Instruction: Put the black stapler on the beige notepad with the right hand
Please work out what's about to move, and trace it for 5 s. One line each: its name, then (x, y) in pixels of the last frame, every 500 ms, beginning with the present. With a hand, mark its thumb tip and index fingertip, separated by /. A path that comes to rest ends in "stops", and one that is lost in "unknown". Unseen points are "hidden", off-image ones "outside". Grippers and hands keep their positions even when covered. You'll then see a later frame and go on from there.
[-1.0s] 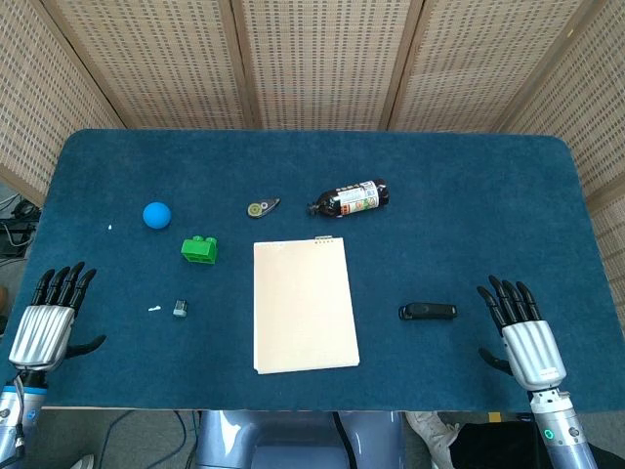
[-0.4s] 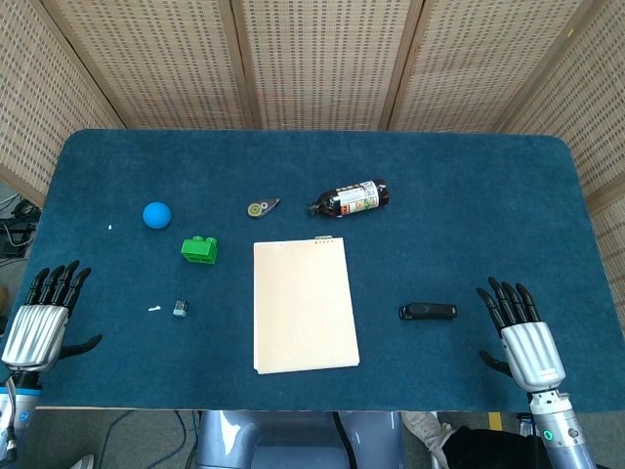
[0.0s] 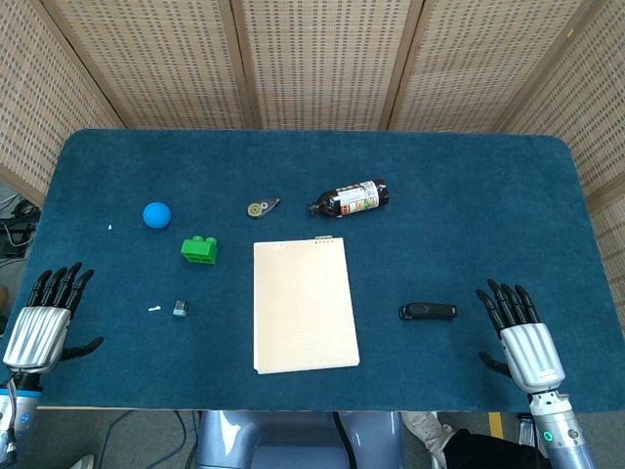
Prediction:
black stapler: (428, 312) (428, 312) (428, 312) (428, 312) (427, 312) (421, 313) (389, 313) (328, 324) (309, 327) stops
right robot hand: (479, 354)/(477, 290) (472, 350)/(466, 296) (460, 333)/(453, 290) (452, 328)/(446, 290) (435, 328)/(428, 295) (426, 324)/(421, 297) (397, 324)/(388, 295) (338, 337)/(324, 303) (318, 341)/(300, 306) (319, 339)/(301, 295) (373, 325)/(357, 268)

